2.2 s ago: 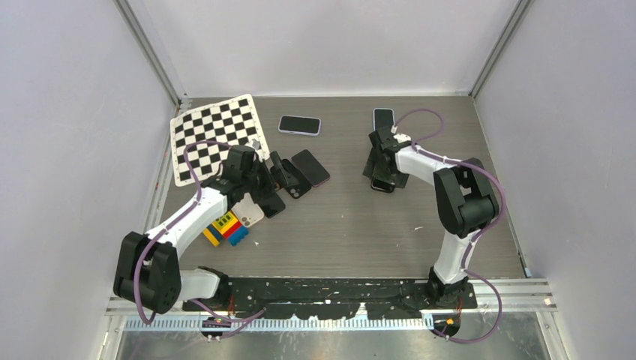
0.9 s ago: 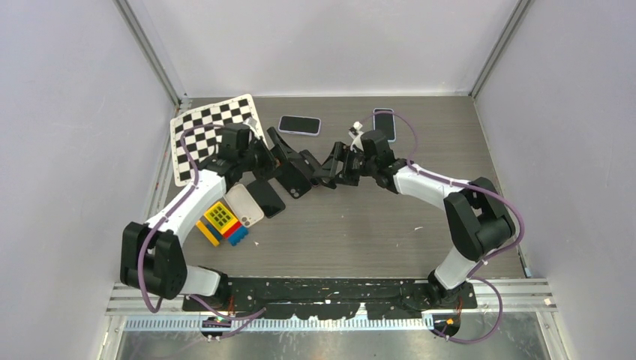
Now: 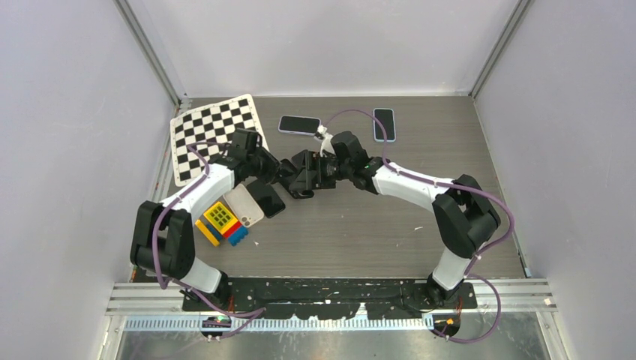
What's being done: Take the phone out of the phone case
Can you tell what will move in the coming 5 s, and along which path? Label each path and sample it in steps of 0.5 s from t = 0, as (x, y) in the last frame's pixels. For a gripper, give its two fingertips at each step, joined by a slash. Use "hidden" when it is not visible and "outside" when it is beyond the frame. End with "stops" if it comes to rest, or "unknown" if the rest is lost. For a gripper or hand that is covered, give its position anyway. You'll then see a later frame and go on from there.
black smartphone: (296, 175) (287, 154) (288, 122) (284, 112) (280, 116) (280, 120) (280, 121) (281, 125) (286, 132) (282, 142) (281, 149)
black phone case: (296, 175) (287, 154) (288, 122) (284, 112) (280, 116) (280, 120) (280, 121) (281, 125) (286, 132) (282, 142) (281, 149)
robot's left gripper: (289, 174)/(290, 172) (287, 150)/(289, 148) (287, 102)/(288, 101) (284, 97)/(284, 95) (281, 102)/(281, 100) (278, 110)/(279, 108) (276, 111)/(277, 108) (274, 116)/(274, 113) (283, 124)/(283, 121) (278, 131)/(279, 128) (284, 139)/(286, 139)
robot's right gripper: (293, 186)/(308, 186) (306, 163)/(320, 166) (299, 144)/(302, 147) (291, 136)/(291, 136) (288, 141)/(290, 141) (288, 146)/(291, 146) (285, 151)/(286, 151) (286, 151)/(288, 151) (299, 162)/(299, 162) (303, 166)/(315, 160) (301, 176)/(306, 169)

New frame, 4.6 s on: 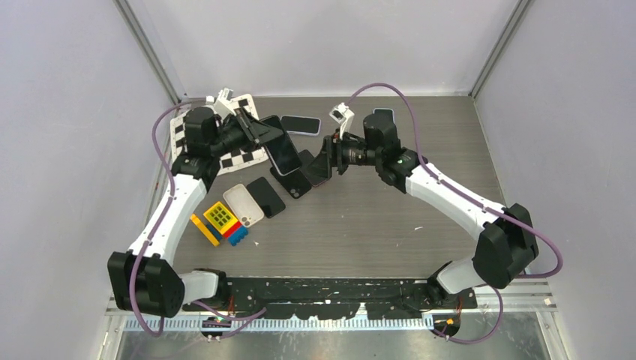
black smartphone: (280, 145) (281, 151) (281, 153) (281, 155) (282, 161) (282, 164) (283, 160) (284, 156) (282, 155) stops
black phone case: (280, 145) (281, 151) (281, 153) (281, 155) (282, 161) (282, 164) (283, 160) (284, 156) (282, 155) stops
robot's left gripper: (280, 132)/(281, 131) (285, 139)/(287, 139) (287, 137)/(288, 138) (288, 136)/(289, 136) (290, 145)/(291, 145) (292, 153)/(292, 154) (296, 142)/(296, 142) stops
robot's right gripper: (303, 171)/(313, 164) (301, 178)/(306, 172) (299, 179)/(301, 175) (300, 178)/(300, 177) (297, 187)/(298, 186) (296, 197)/(297, 195) (296, 184)/(296, 184) (301, 177)/(304, 169) (300, 181)/(302, 172) (295, 174)/(296, 173) (295, 177)/(295, 177)

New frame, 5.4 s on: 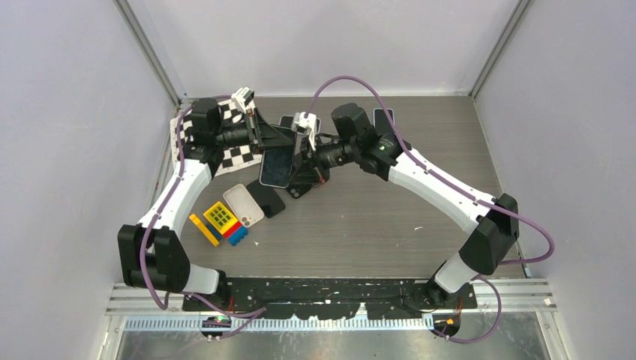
black smartphone: (277, 159) (272, 150) (269, 143) (269, 142) (267, 142) (265, 145) (264, 154) (271, 156) (270, 145) (270, 141) (270, 137)
black phone case: (277, 159) (272, 150) (269, 143) (269, 142) (267, 142) (265, 145) (264, 154) (271, 156) (270, 146) (270, 142) (270, 138)
robot's left gripper: (293, 142)/(293, 141) (291, 138)/(292, 136) (276, 125)/(276, 123) (275, 124)/(275, 122) (275, 126)/(275, 124) (275, 125)/(275, 123) (281, 136)/(280, 134) (289, 141)/(288, 138) (281, 134)/(280, 130) (276, 127)/(274, 124) (277, 125)/(275, 122)
robot's right gripper: (290, 182)/(290, 182) (289, 179)/(289, 179) (301, 188)/(301, 188) (289, 178)/(292, 169) (283, 169)/(283, 166) (280, 169)/(280, 168) (278, 183)/(278, 181) (273, 194)/(273, 194) (278, 177)/(291, 163) (280, 144)/(290, 145) (282, 141)/(286, 142)

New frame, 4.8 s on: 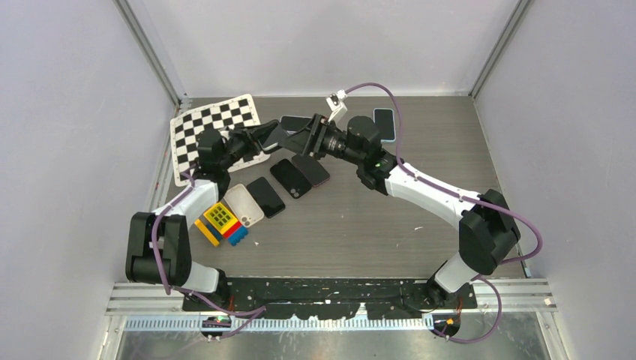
black smartphone: (268, 139) (272, 134) (278, 119) (278, 119) (277, 121) (277, 121) (273, 117) (274, 115) (278, 122) (283, 133) (283, 134)
black phone case: (268, 140) (272, 135) (278, 120) (278, 120) (277, 122) (277, 122) (273, 118) (274, 118) (278, 124) (283, 136) (283, 136)
robot's left gripper: (277, 126)/(275, 122) (276, 123)/(275, 120) (284, 101)/(282, 98) (283, 105)/(281, 102) (282, 106)/(280, 103) (280, 105)/(278, 102) (274, 102)/(272, 100) (273, 97)/(271, 95) (276, 101)/(275, 98) (285, 119)/(283, 116) (284, 120)/(282, 117)
robot's right gripper: (280, 142)/(288, 144) (285, 141)/(287, 141) (299, 156)/(299, 156) (291, 146)/(298, 141) (291, 136)/(296, 132) (293, 131)/(294, 131) (292, 125)/(294, 126) (298, 137)/(299, 138) (302, 136)/(313, 139) (304, 135)/(306, 134) (295, 143)/(299, 142)

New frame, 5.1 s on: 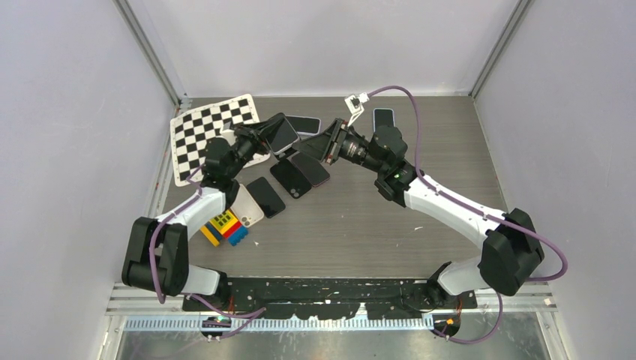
black smartphone: (282, 134) (284, 133) (286, 128) (288, 123) (297, 112) (306, 100) (308, 94) (309, 92) (307, 91) (304, 93) (298, 100)
black phone case: (282, 136) (284, 135) (286, 129) (288, 124) (297, 113) (306, 102) (308, 98) (308, 96) (306, 95) (304, 96) (298, 102)
robot's left gripper: (284, 120)/(282, 117) (287, 120)/(285, 117) (295, 109)/(294, 106) (302, 120)/(302, 110) (300, 124)/(300, 114) (298, 125)/(299, 120) (294, 130)/(296, 126) (294, 131)/(296, 125) (296, 126)/(296, 120) (295, 129)/(296, 120) (288, 130)/(290, 118)
robot's right gripper: (295, 143)/(299, 142) (293, 141)/(297, 143) (290, 136)/(291, 139) (296, 131)/(296, 131) (311, 112)/(311, 113) (310, 111)/(309, 112) (310, 105)/(310, 107) (311, 103)/(310, 105) (308, 103)/(308, 105) (305, 105)/(305, 106) (298, 113)/(298, 114)

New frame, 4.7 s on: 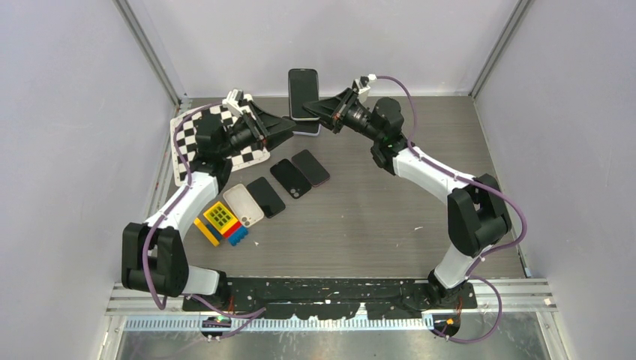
black smartphone: (303, 94) (294, 103) (285, 114) (350, 138) (385, 158) (386, 175) (388, 191) stops
black phone case: (303, 97) (294, 105) (287, 112) (324, 153) (347, 176) (356, 181) (364, 187) stops
robot's left gripper: (292, 132)/(294, 121) (288, 127)/(288, 118) (285, 125)/(286, 124) (307, 151)/(308, 150) (358, 191)/(359, 191) (357, 193)/(369, 187) (352, 193)/(370, 186) (346, 194)/(368, 189) (321, 169)/(346, 164) (300, 170)/(324, 162) (297, 169)/(320, 159)
robot's right gripper: (303, 108)/(303, 109) (295, 116)/(295, 117) (290, 127)/(290, 128) (345, 138)/(345, 139) (391, 185)/(392, 186) (388, 193)/(390, 194) (387, 200)/(398, 208) (392, 183)/(414, 195) (387, 139)/(411, 148) (373, 142)/(397, 144) (376, 138)/(395, 140)

